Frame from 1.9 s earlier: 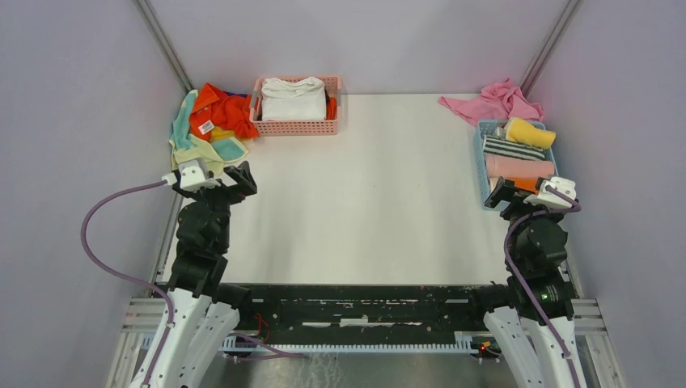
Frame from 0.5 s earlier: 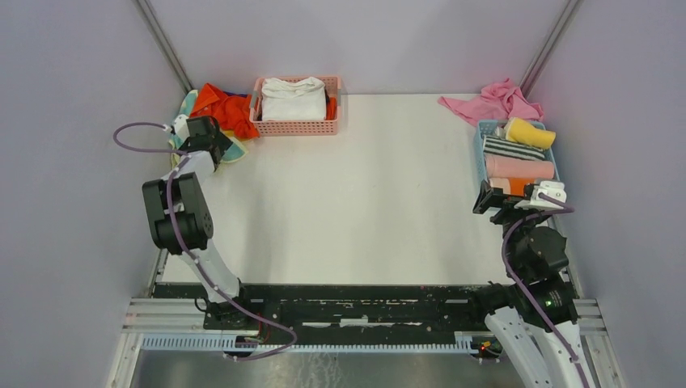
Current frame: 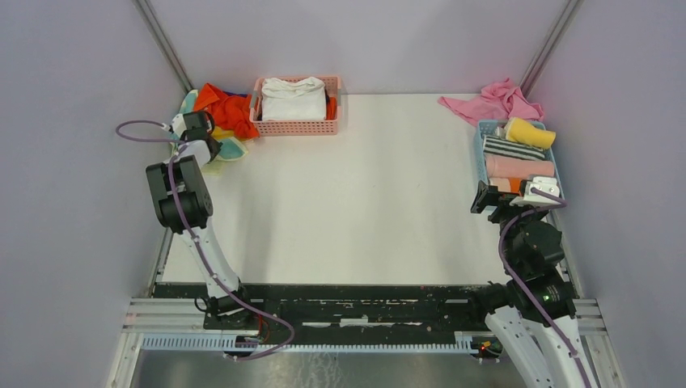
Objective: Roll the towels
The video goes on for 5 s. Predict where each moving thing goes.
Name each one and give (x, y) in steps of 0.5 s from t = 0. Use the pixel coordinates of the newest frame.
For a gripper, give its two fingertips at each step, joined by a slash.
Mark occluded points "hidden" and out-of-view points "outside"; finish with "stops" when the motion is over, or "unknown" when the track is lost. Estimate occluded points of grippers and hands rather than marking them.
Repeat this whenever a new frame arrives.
yellow and teal patterned towel: (204, 143) (193, 140) (249, 140) (332, 163) (369, 192) (372, 197) (372, 197) (373, 198) (374, 198) (376, 193) (373, 153)
robot's left gripper: (211, 152)/(211, 152) (164, 109)/(164, 109) (210, 74)/(210, 74) (319, 125)/(319, 125) (302, 183)/(318, 186) (288, 219)/(307, 217) (291, 219)/(309, 217) (294, 223)/(311, 220) (305, 217)/(318, 216) (317, 219)/(317, 219) (290, 127)/(290, 127)
robot's right gripper: (481, 180)/(518, 182) (481, 180)/(518, 183) (479, 181)/(516, 182) (469, 181)/(506, 180) (430, 183)/(460, 179) (416, 209)/(440, 210) (420, 222)/(436, 223) (429, 225)/(431, 225) (430, 223)/(430, 223) (433, 216)/(433, 216) (454, 139)/(454, 139)

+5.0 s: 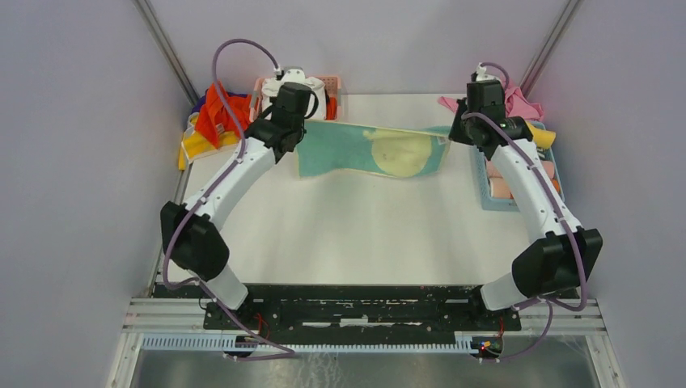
yellow and teal patterned towel: (373, 149) (366, 187) (362, 211) (361, 211) (355, 212) stops
robot's left gripper: (287, 120)/(287, 120) (276, 185)/(277, 185) (268, 204)/(287, 199) (289, 202)/(300, 199) (281, 186)/(287, 183) (272, 181)/(282, 178) (264, 167)/(282, 165) (262, 173)/(284, 173) (262, 174)/(284, 173) (263, 178)/(285, 177) (265, 180)/(281, 178)
robot's right gripper: (456, 133)/(456, 133) (442, 190)/(444, 190) (436, 216)/(450, 218) (405, 219)/(418, 221) (407, 241)/(422, 244) (409, 233)/(429, 235) (407, 186)/(428, 181) (418, 181)/(431, 179) (419, 185)/(427, 184) (423, 184)/(426, 183) (426, 183)/(426, 183)

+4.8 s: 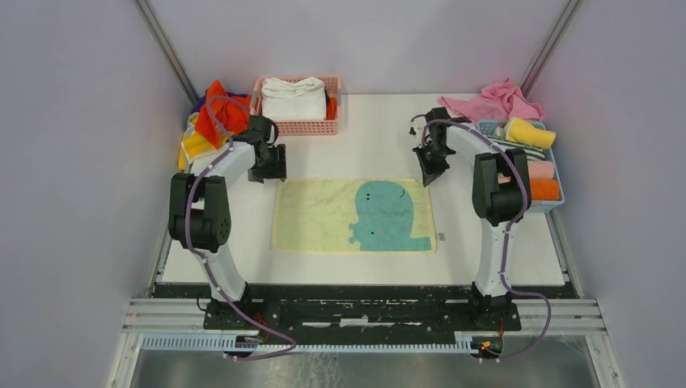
yellow and teal patterned towel: (353, 215) (353, 215) (354, 214) (357, 204) (360, 185) (361, 186) (362, 186) (362, 188) (362, 200) (362, 205) (361, 207)
robot's left gripper: (263, 181)/(283, 179) (272, 181)/(283, 180) (280, 180)/(286, 180) (285, 164)/(285, 164) (279, 155)/(279, 155) (279, 187)/(279, 187) (287, 141)/(287, 141) (286, 154)/(286, 154) (282, 183)/(282, 183) (284, 193)/(284, 193) (281, 200)/(281, 200)
robot's right gripper: (425, 183)/(425, 183) (426, 183)/(426, 183) (426, 183)/(426, 183) (430, 169)/(430, 169) (441, 156)/(441, 156) (441, 197)/(441, 197) (441, 158)/(441, 158) (443, 163)/(443, 163) (441, 194)/(441, 194) (439, 212)/(439, 212) (440, 211)/(440, 211)

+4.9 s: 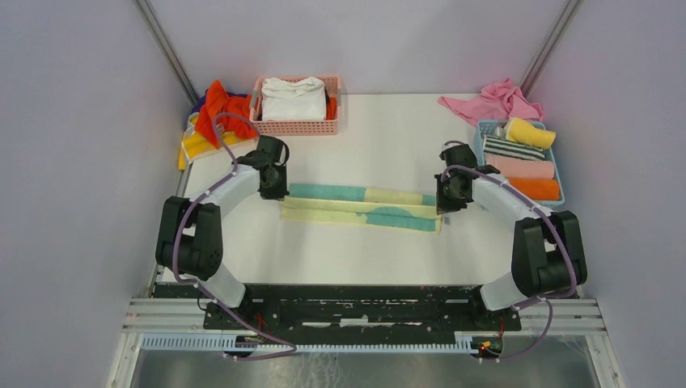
yellow and teal patterned towel: (361, 207) (361, 210) (360, 212) (360, 212) (361, 212) (363, 211) (367, 209) (368, 209) (375, 208) (380, 207) (372, 208)
robot's left gripper: (281, 198)/(281, 198) (275, 214)/(284, 213) (273, 213)/(289, 208) (291, 221)/(300, 217) (284, 209)/(295, 202) (290, 210)/(298, 204) (288, 205)/(300, 196) (275, 207)/(293, 196) (274, 213)/(294, 201) (291, 218)/(309, 209) (315, 214)/(323, 210)
robot's right gripper: (440, 211)/(440, 211) (438, 218)/(446, 218) (432, 218)/(444, 220) (419, 222)/(430, 225) (414, 198)/(425, 201) (425, 187)/(434, 191) (427, 185)/(440, 189) (435, 199)/(447, 201) (442, 201)/(442, 201) (459, 182)/(459, 182) (407, 184)/(407, 184)

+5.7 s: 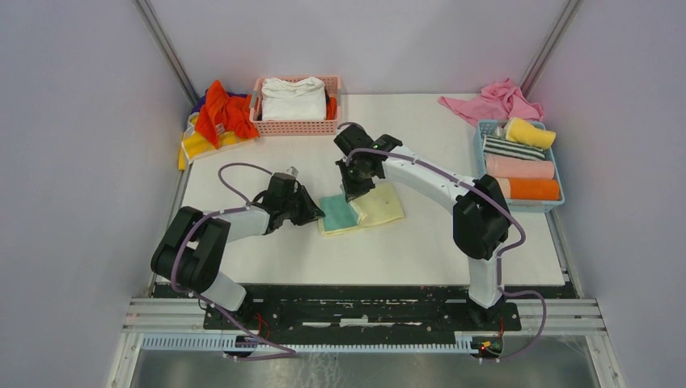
robot's left gripper: (321, 216)/(324, 214) (322, 217)/(325, 215) (323, 218)/(325, 217) (323, 219)/(325, 217) (314, 222)/(320, 219) (308, 212)/(320, 208) (324, 220)/(335, 216) (324, 218)/(333, 213) (339, 196)/(345, 193) (330, 203)/(335, 200) (330, 201)/(335, 198)
robot's right gripper: (349, 198)/(349, 198) (338, 201)/(338, 201) (333, 202)/(333, 202) (331, 203)/(331, 203) (325, 205)/(332, 204) (360, 194)/(370, 194) (383, 203)/(389, 206) (394, 190)/(397, 195) (390, 168)/(393, 172) (392, 178)/(395, 183) (388, 212)/(392, 216)

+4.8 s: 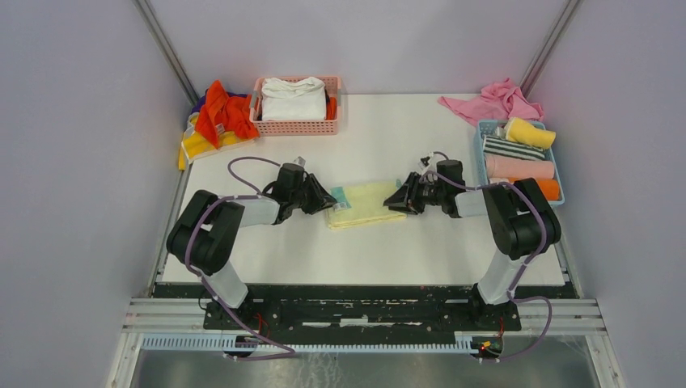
yellow and teal patterned towel: (367, 205) (359, 204) (351, 203) (350, 202) (351, 201) (355, 199) stops
robot's left gripper: (330, 203)/(334, 200) (331, 186)/(339, 182) (302, 182)/(319, 176) (307, 216)/(324, 208) (327, 180)/(341, 175) (325, 176)/(341, 172) (340, 204)/(355, 201) (329, 192)/(345, 189) (304, 206)/(327, 198) (297, 222)/(318, 208) (302, 227)/(321, 211)
robot's right gripper: (385, 203)/(389, 206) (377, 220)/(381, 223) (379, 181)/(392, 180) (378, 199)/(391, 197) (369, 233)/(382, 233) (371, 182)/(381, 185) (355, 173)/(363, 177) (373, 181)/(381, 186) (356, 208)/(368, 201) (353, 242)/(362, 230) (351, 237)/(358, 224)

